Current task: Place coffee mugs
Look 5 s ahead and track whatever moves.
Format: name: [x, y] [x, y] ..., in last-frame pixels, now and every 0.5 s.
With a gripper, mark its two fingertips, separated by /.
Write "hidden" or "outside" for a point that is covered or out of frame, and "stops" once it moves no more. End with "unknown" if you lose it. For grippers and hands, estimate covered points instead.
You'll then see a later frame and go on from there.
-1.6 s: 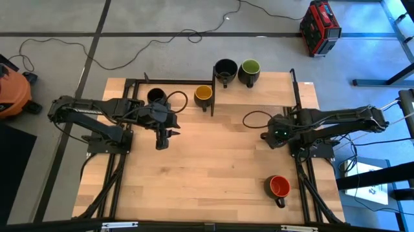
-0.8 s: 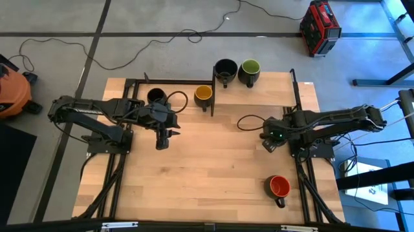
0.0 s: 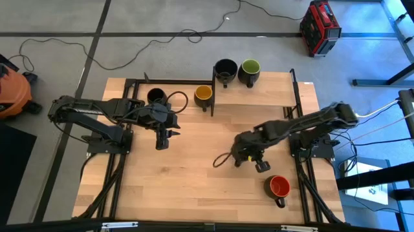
robot's right gripper: [248, 160]/[248, 160] [239, 158]/[239, 157] [239, 156]/[237, 154] [242, 156]/[240, 150] [238, 165]/[238, 159] [242, 169]/[242, 163] [239, 169]/[239, 163] [232, 170]/[233, 164] [227, 170]/[227, 165] stops

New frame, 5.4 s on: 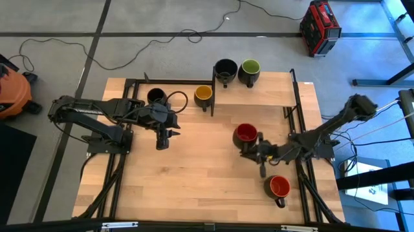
black mug with dark red interior: [245, 137] [261, 111] [268, 96] [272, 86] [274, 77] [276, 77] [277, 76] stops
robot's left gripper: [180, 129]/[180, 134] [185, 120]/[185, 125] [185, 110]/[186, 115] [185, 107]/[186, 112] [185, 107]/[186, 111] [187, 105]/[188, 109] stops
robot's right gripper: [240, 154]/[240, 154] [255, 128]/[255, 128] [262, 111]/[262, 111] [264, 98]/[264, 98] [266, 89]/[267, 89] [269, 86]/[269, 86] [269, 87]/[269, 87] [268, 87]/[269, 86] [271, 89]/[273, 86] [274, 88]/[276, 86] [278, 90]/[280, 88]

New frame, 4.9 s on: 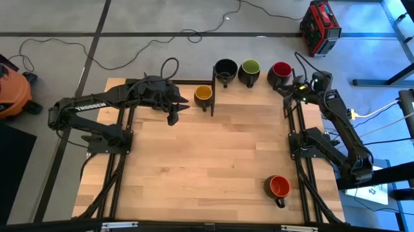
black mug with dark interior: [157, 99] [157, 99] [157, 99] [157, 99] [157, 99] [157, 99] [157, 99] [157, 99] [162, 101] [170, 120] [182, 144]
robot's left gripper: [188, 102]/[189, 107] [191, 102]/[192, 107] [193, 105]/[194, 109] [193, 103]/[194, 107] [192, 104]/[193, 108] [164, 95]/[167, 98] [149, 85]/[154, 90] [151, 90]/[155, 94] [157, 93]/[157, 93] [165, 108]/[165, 108] [178, 135]/[178, 135]
robot's right gripper: [277, 90]/[279, 87] [283, 91]/[285, 88] [286, 93]/[287, 90] [275, 76]/[277, 73] [244, 93]/[245, 89] [239, 113]/[240, 109] [234, 116]/[235, 113] [233, 116]/[235, 112] [233, 115]/[235, 112] [234, 132]/[235, 129] [230, 154]/[230, 145]

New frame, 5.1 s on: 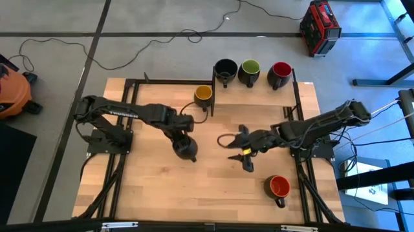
black mug with dark interior: [185, 149] [197, 148] [198, 150] [199, 153] [199, 153] [199, 153] [201, 152] [206, 144] [220, 119] [233, 98] [235, 91]
robot's left gripper: [180, 137]/[180, 137] [192, 136]/[192, 136] [193, 142]/[193, 143] [193, 140]/[194, 144] [180, 142]/[180, 147] [167, 148]/[169, 153] [167, 147]/[169, 152] [166, 143]/[167, 148] [162, 116]/[163, 121] [165, 99]/[166, 103] [166, 96]/[168, 101]
robot's right gripper: [228, 158]/[227, 148] [217, 168]/[215, 159] [222, 169]/[221, 162] [222, 170]/[220, 160] [213, 170]/[212, 160] [204, 176]/[202, 166] [202, 170]/[202, 169] [204, 167]/[204, 167] [216, 136]/[216, 135] [225, 111]/[225, 111] [227, 102]/[227, 102]

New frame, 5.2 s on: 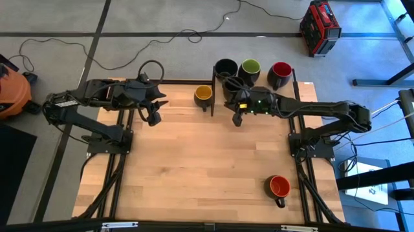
black mug with dark interior: [234, 91] [234, 92] [234, 91] [233, 91] [230, 92] [226, 93] stops
robot's right gripper: [224, 104]/[225, 104] [223, 107]/[223, 106] [224, 103]/[224, 103] [222, 103]/[222, 103] [218, 109]/[218, 108] [217, 109]/[217, 108] [218, 108]/[219, 106] [219, 108]/[220, 104] [221, 110]/[222, 105] [224, 110]/[226, 106] [234, 116]/[235, 112]

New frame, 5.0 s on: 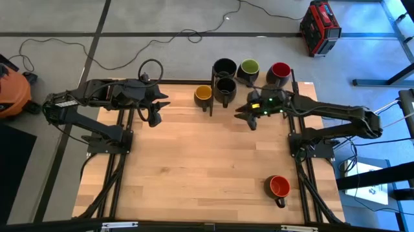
robot's left gripper: [168, 97]/[170, 102] [178, 106]/[179, 111] [183, 113]/[183, 118] [182, 110]/[183, 115] [182, 110]/[184, 115] [183, 110]/[184, 114] [183, 110]/[184, 114] [183, 110]/[184, 114] [189, 110]/[190, 115] [191, 120]/[191, 125] [191, 135]/[191, 140]
robot's right gripper: [234, 116]/[235, 112] [244, 137]/[244, 133] [251, 117]/[255, 113] [256, 84]/[258, 83] [258, 82]/[259, 82] [252, 84]/[252, 84] [247, 83]/[247, 83] [245, 83]/[245, 83] [244, 137]/[244, 137] [266, 181]/[266, 181] [277, 201]/[282, 192]

